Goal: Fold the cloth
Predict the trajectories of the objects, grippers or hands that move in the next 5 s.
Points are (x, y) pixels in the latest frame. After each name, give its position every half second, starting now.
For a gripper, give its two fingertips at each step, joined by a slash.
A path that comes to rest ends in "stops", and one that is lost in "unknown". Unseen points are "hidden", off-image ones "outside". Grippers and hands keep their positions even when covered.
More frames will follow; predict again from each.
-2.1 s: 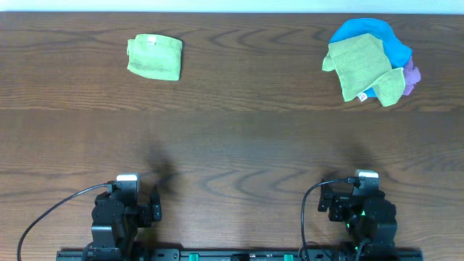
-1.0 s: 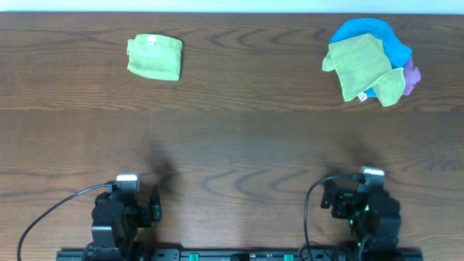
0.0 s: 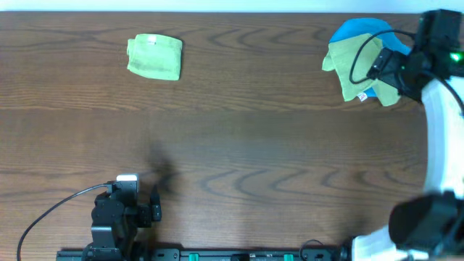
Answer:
light green cloth: (364, 68) (364, 68) (364, 68) (363, 68) (362, 69) (351, 74) (302, 113) (282, 192) (261, 194) (235, 148) (227, 131)
robot's right gripper: (375, 70)/(412, 89) (361, 72)/(393, 88) (360, 60)/(390, 77) (355, 69)/(381, 84) (368, 80)/(368, 80) (364, 72)/(364, 72) (312, 106)/(312, 106) (298, 191)/(298, 191) (280, 187)/(280, 187) (237, 96)/(262, 88) (235, 117)/(256, 108)

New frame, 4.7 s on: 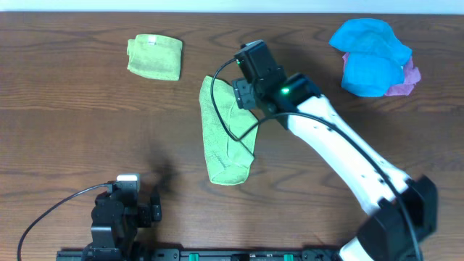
light green cloth: (227, 131) (227, 131) (227, 131) (227, 131) (226, 133) (209, 143) (198, 149) stops
robot's left gripper: (120, 186)/(156, 187) (123, 186)/(158, 188) (123, 186)/(159, 188) (123, 186)/(159, 188) (123, 186)/(159, 188) (123, 186)/(159, 188) (124, 186)/(159, 188) (130, 178)/(165, 179) (146, 168)/(178, 167) (138, 178)/(167, 165) (138, 191)/(162, 172)
robot's right gripper: (241, 88)/(269, 80) (229, 133)/(246, 126) (220, 145)/(234, 139) (216, 148)/(228, 143) (214, 150)/(214, 150) (158, 150)/(161, 146) (165, 150)/(184, 136) (219, 131)/(238, 124) (242, 152)/(260, 146) (259, 173)/(275, 173) (260, 176)/(275, 177)

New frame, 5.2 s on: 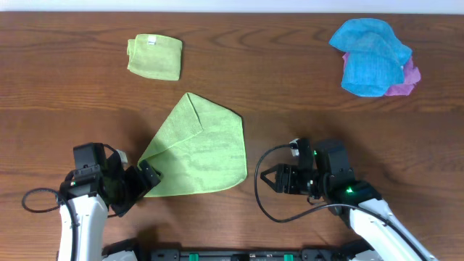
light green cloth: (199, 149) (199, 149) (199, 149) (199, 149) (199, 149) (199, 148) (199, 147) (199, 147) (199, 147) (201, 142) (203, 125)
robot's left gripper: (138, 195)/(162, 174) (134, 198)/(156, 175) (137, 195)/(156, 171) (139, 188)/(155, 168) (150, 181)/(154, 176) (158, 179)/(158, 178) (160, 180)/(161, 179) (162, 178)/(162, 177) (163, 176)/(164, 176) (166, 165)/(167, 165) (153, 112)/(153, 111)
robot's right gripper: (261, 176)/(275, 178) (260, 174)/(274, 176) (259, 174)/(273, 176) (259, 174)/(273, 177) (258, 174)/(273, 177) (256, 172)/(272, 176) (238, 169)/(251, 174) (231, 174)/(244, 178) (232, 172)/(241, 175) (240, 164)/(240, 164) (248, 131)/(248, 131)

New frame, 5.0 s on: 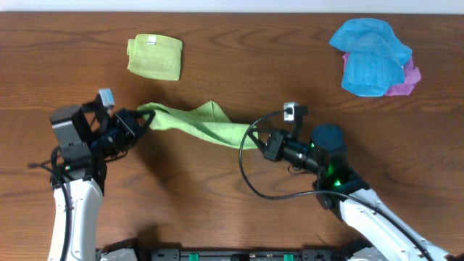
light green cloth: (203, 125) (216, 99) (216, 91) (218, 66) (221, 80) (224, 112) (227, 130) (233, 165) (224, 152) (212, 130) (208, 112)
robot's left gripper: (153, 112)/(153, 111) (157, 83)/(157, 83) (164, 63)/(164, 62) (166, 38)/(166, 38) (176, 62)/(176, 62) (175, 97)/(176, 96) (172, 122)/(172, 122) (173, 152)/(173, 152) (167, 135)/(168, 135) (168, 97)/(168, 97) (163, 87)/(182, 79)
robot's right gripper: (248, 131)/(248, 131) (271, 89)/(271, 89) (273, 68)/(273, 68) (282, 49)/(282, 49) (281, 73)/(281, 73) (274, 108)/(274, 108) (289, 133)/(289, 133) (297, 169)/(297, 169) (284, 146)/(284, 146) (269, 104)/(269, 104) (253, 86)/(272, 85)

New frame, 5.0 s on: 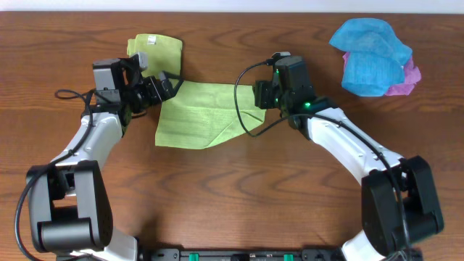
light green cloth: (208, 112) (208, 113) (208, 113) (208, 113) (209, 114) (209, 114) (212, 118) stops
robot's left gripper: (163, 87)/(182, 79) (166, 102)/(185, 92) (175, 123)/(199, 117) (174, 130)/(195, 125) (177, 133)/(192, 129) (178, 133)/(191, 130) (179, 134)/(189, 131) (180, 141)/(189, 138) (157, 142)/(176, 134) (141, 143)/(161, 134) (145, 141)/(164, 132)
robot's right gripper: (253, 86)/(272, 85) (255, 109)/(276, 108) (249, 113)/(266, 110) (246, 117)/(261, 114) (243, 116)/(257, 113) (239, 125)/(246, 124) (247, 144)/(252, 142) (259, 157)/(268, 155) (259, 156)/(270, 153) (255, 163)/(268, 164) (254, 163)/(266, 166)

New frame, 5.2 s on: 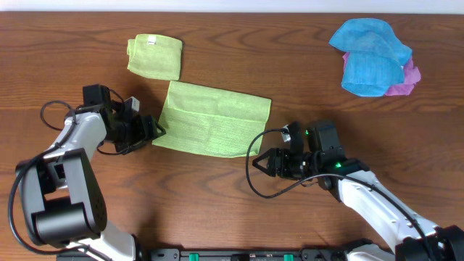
light green cloth: (213, 120) (214, 120) (215, 120) (216, 122) (217, 125) (217, 126) (218, 125) (218, 115) (219, 98) (226, 85) (231, 77)
robot's left gripper: (146, 141)/(165, 132) (154, 136)/(172, 127) (169, 132)/(169, 132) (171, 136)/(172, 136) (173, 142)/(174, 142) (174, 143)/(174, 142) (177, 139)/(178, 139) (173, 113)/(173, 112) (167, 73)/(168, 73) (172, 58)/(173, 58) (182, 105)/(183, 104)
robot's right gripper: (253, 163)/(266, 166) (253, 163)/(266, 167) (253, 163)/(266, 167) (256, 154)/(271, 160) (255, 147)/(267, 155) (254, 149)/(257, 151) (258, 132)/(258, 132) (263, 121)/(263, 121) (278, 88)/(278, 88) (283, 47)/(283, 47) (285, 90)/(285, 90)

